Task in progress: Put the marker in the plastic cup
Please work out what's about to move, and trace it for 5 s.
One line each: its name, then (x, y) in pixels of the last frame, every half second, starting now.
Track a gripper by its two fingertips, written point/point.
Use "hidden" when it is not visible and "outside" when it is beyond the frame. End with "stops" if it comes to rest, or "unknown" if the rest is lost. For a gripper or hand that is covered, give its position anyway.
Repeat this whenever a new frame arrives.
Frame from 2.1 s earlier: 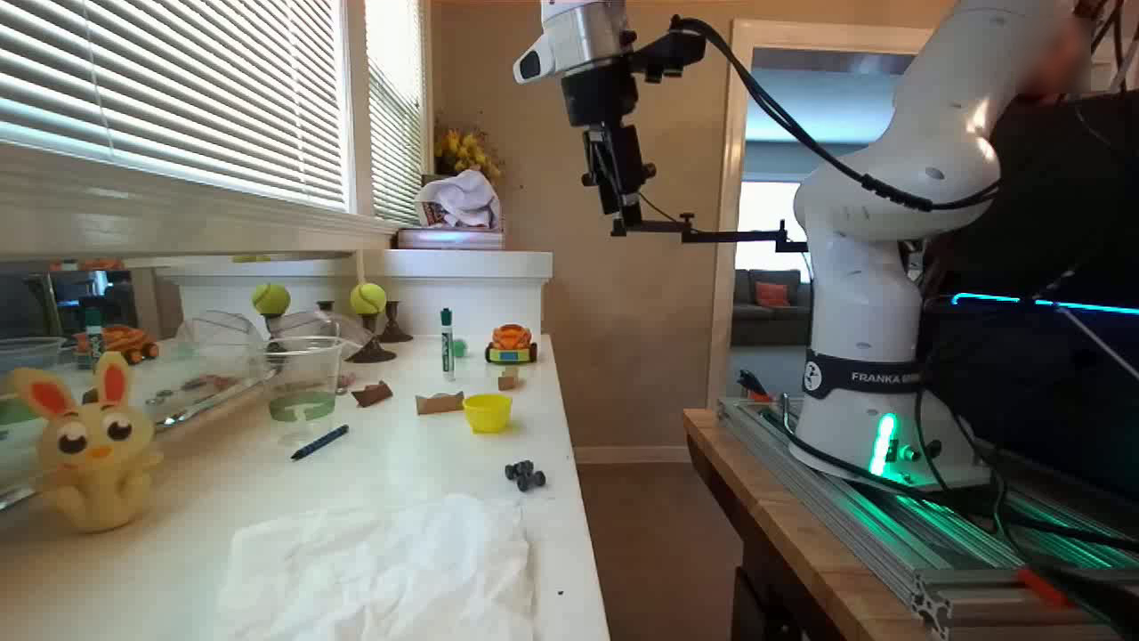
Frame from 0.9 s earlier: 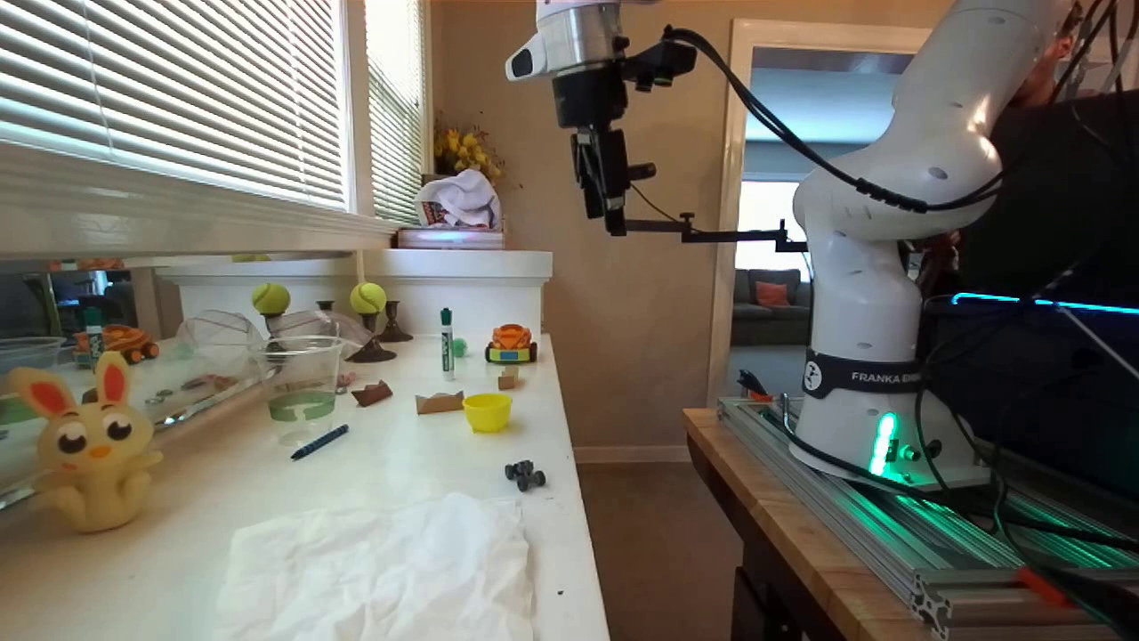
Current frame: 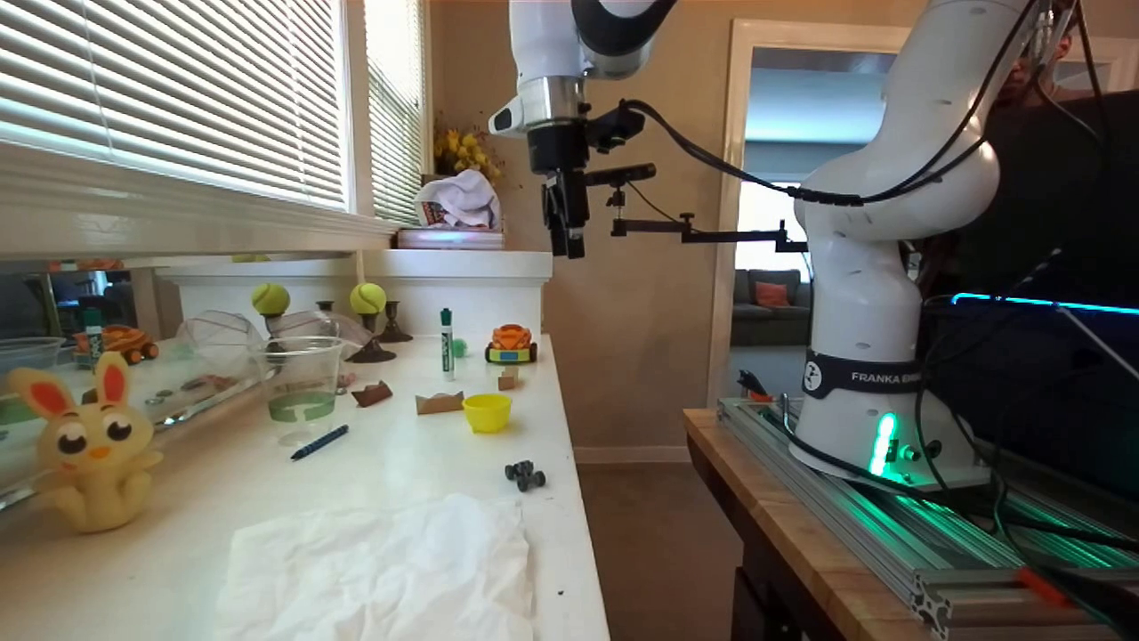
gripper: (560, 255)/(574, 259) (548, 253)/(565, 258) (516, 263)/(533, 272) (513, 275)/(521, 282) (488, 262)/(489, 269) (482, 272)/(483, 281) (466, 279)/(465, 289) (458, 296)/(456, 308) (452, 304)/(449, 317) (449, 310)/(444, 323) (447, 319)/(444, 328)

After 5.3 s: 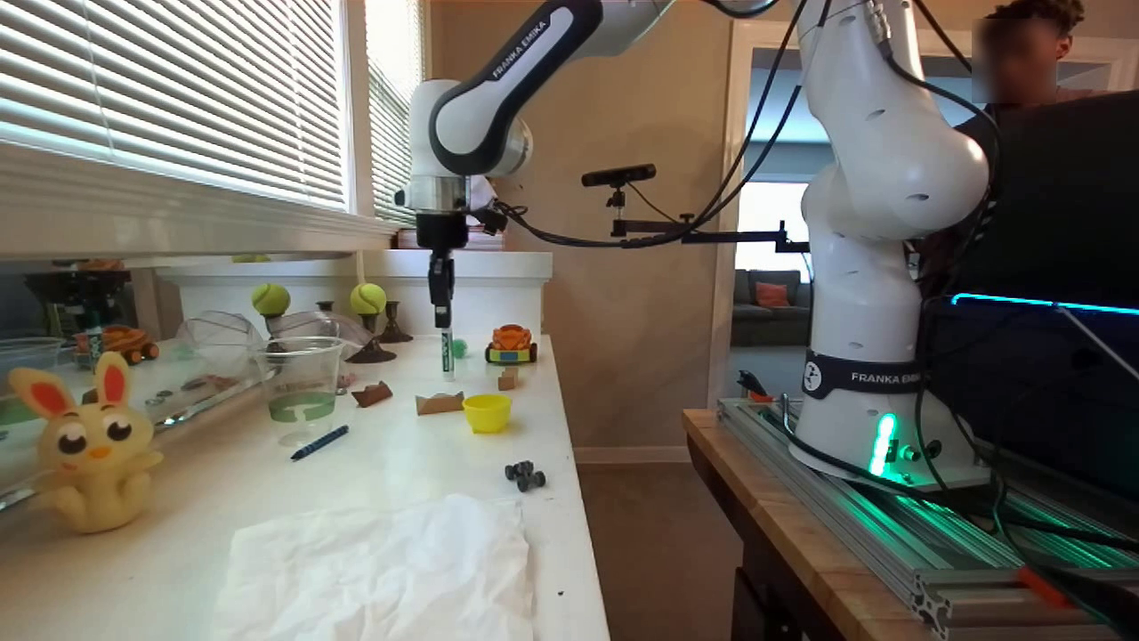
green and white marker: (447, 344) (442, 335) (381, 226) (349, 230) (323, 253) (309, 280) (320, 307) (329, 319) (331, 327) (301, 365) (282, 388)
gripper: (445, 322)/(443, 327) (442, 318)/(441, 321) (388, 203)/(386, 203) (332, 146)/(330, 141) (320, 200)/(317, 196) (316, 250)/(314, 248) (327, 278)/(326, 278) (336, 288)/(336, 289) (335, 291)/(335, 293) (337, 289)/(334, 293) (338, 280)/(334, 285)

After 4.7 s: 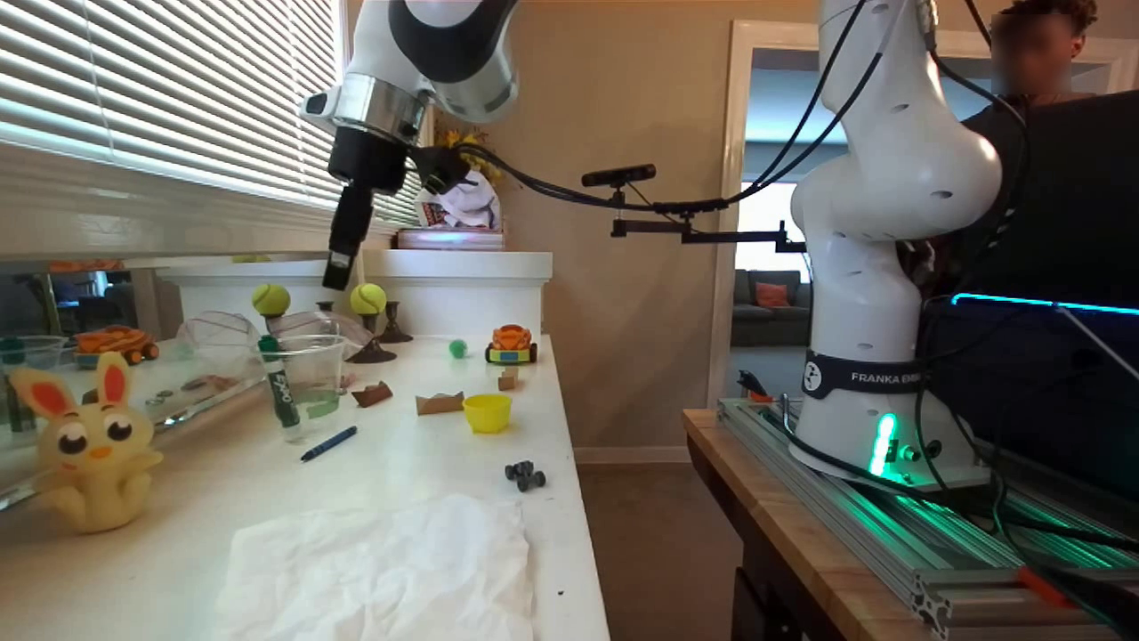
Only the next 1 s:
gripper: (338, 284)/(334, 289) (348, 278)/(342, 286) (442, 234)/(439, 236)

